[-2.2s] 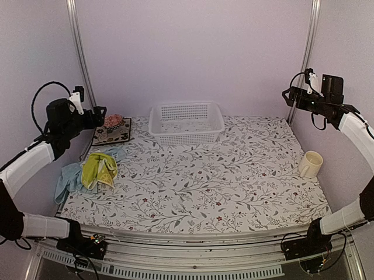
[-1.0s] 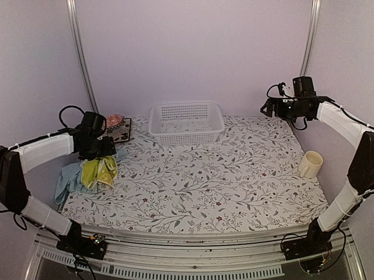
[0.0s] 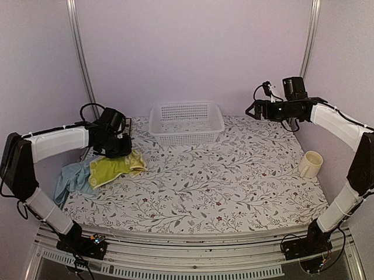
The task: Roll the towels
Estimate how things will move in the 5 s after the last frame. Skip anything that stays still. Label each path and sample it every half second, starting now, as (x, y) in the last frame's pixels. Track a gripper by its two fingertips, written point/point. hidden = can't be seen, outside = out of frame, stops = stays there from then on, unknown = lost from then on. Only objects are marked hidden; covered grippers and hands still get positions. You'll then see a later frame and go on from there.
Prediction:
green patterned towel: (115, 167) (145, 172) (165, 177) (165, 177) (165, 177) (165, 177) (165, 177) (166, 177) (172, 177) (180, 178) (182, 178)
robot's left gripper: (129, 153)/(129, 153) (187, 163)/(187, 163) (206, 176)/(212, 174) (167, 148)/(182, 145) (137, 161)/(156, 157) (129, 161)/(147, 157) (125, 162)/(144, 159) (123, 166)/(142, 162) (122, 160)/(141, 157) (132, 156)/(146, 154) (139, 153)/(149, 152)
robot's right gripper: (246, 112)/(262, 115) (217, 146)/(227, 134) (218, 147)/(231, 137) (218, 147)/(230, 144) (213, 167)/(225, 166) (207, 172)/(218, 170) (205, 173)/(212, 171) (209, 173)/(210, 173) (227, 163)/(228, 163) (239, 165)/(240, 165) (239, 165)/(240, 164)

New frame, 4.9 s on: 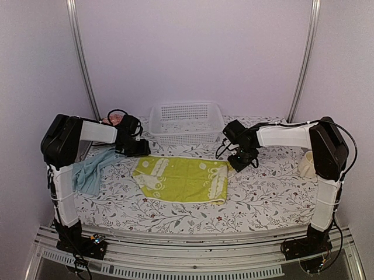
green patterned towel: (182, 178) (182, 178) (182, 178) (183, 177) (188, 167) (192, 163) (193, 169) (197, 171) (199, 171) (199, 175) (200, 179)
robot's left gripper: (139, 153)/(149, 152) (139, 154)/(147, 153) (140, 155)/(140, 155) (142, 154)/(142, 154) (139, 133)/(139, 133) (132, 132)/(132, 132) (119, 136)/(119, 136) (138, 148)/(138, 148) (140, 147)/(140, 147) (141, 155)/(141, 155) (141, 161)/(141, 161)
robot's right gripper: (239, 165)/(240, 165) (239, 164)/(240, 163) (239, 164)/(240, 163) (239, 163)/(240, 163) (249, 147)/(250, 147) (258, 139)/(259, 139) (272, 132)/(272, 132) (261, 147)/(262, 147) (256, 141)/(257, 141) (260, 150)/(260, 150) (261, 161)/(262, 161)

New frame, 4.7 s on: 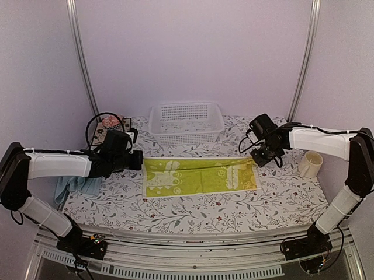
robot's left gripper: (142, 157)/(142, 157) (140, 164)/(140, 164) (142, 172)/(142, 172) (142, 178)/(142, 178) (143, 180)/(143, 180) (139, 184)/(150, 185) (141, 179)/(153, 181) (146, 178)/(154, 179) (147, 181)/(154, 182) (146, 181)/(154, 182) (146, 176)/(155, 178)
robot's right gripper: (261, 157)/(262, 157) (261, 166)/(261, 166) (263, 168)/(264, 168) (260, 173)/(260, 173) (260, 177)/(261, 176) (256, 181)/(264, 176) (252, 170)/(265, 167) (252, 168)/(264, 169) (257, 175)/(264, 175) (257, 170)/(265, 170) (255, 175)/(264, 176)

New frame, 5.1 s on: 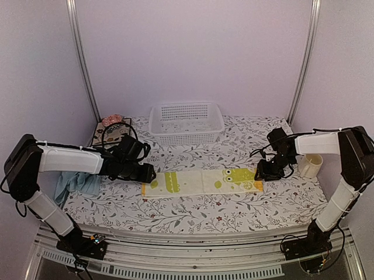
green patterned towel: (202, 183) (202, 183) (204, 182) (216, 178) (214, 176) (204, 178) (198, 178) (193, 179) (191, 180) stops
robot's right gripper: (255, 178)/(265, 179) (253, 178)/(261, 179) (257, 179)/(257, 179) (269, 167)/(270, 167) (260, 159)/(261, 159) (227, 159)/(228, 159) (206, 161)/(206, 161) (195, 166)/(195, 166) (190, 167)/(190, 167) (185, 169)/(185, 169) (178, 170)/(178, 170)

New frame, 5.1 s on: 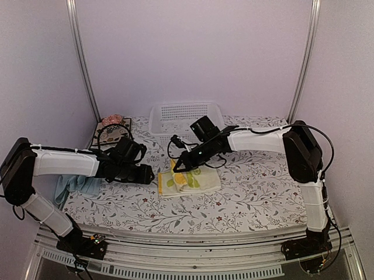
green patterned towel: (190, 181) (190, 181) (190, 181) (190, 181) (190, 181) (190, 181) (190, 181) (189, 181) (192, 179) (196, 175) (198, 171)
robot's left gripper: (142, 177)/(154, 177) (142, 177)/(155, 178) (146, 175)/(159, 176) (181, 171)/(183, 172) (178, 188)/(178, 188) (172, 194)/(172, 194) (169, 192)/(176, 194) (167, 186)/(179, 187) (167, 183)/(181, 184) (175, 167)/(192, 171) (174, 156)/(191, 160)
robot's right gripper: (175, 171)/(175, 171) (172, 175)/(176, 174) (182, 173)/(186, 172) (201, 167)/(202, 167) (206, 166)/(207, 166) (211, 170)/(212, 170) (210, 169)/(214, 169) (214, 166)/(224, 165) (215, 169)/(229, 166) (214, 167)/(229, 163) (214, 170)/(230, 166)

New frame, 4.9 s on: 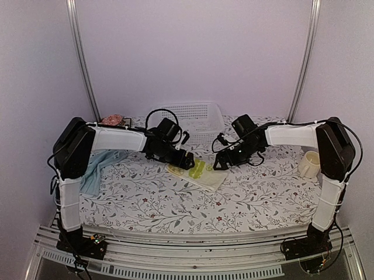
robot's left gripper: (176, 161)/(193, 165) (166, 168)/(184, 171) (164, 180)/(182, 182) (171, 178)/(188, 179) (179, 170)/(195, 171) (180, 168)/(196, 169) (186, 163)/(202, 164) (175, 162)/(190, 168) (184, 170)/(193, 187) (194, 185)/(197, 203) (198, 190)/(199, 197)
robot's right gripper: (214, 168)/(230, 164) (214, 172)/(229, 168) (211, 171)/(227, 167) (211, 174)/(226, 170) (206, 182)/(220, 177) (207, 192)/(221, 186) (209, 200)/(222, 193) (216, 192)/(230, 180) (222, 182)/(239, 169) (231, 174)/(249, 165) (230, 173)/(248, 164)

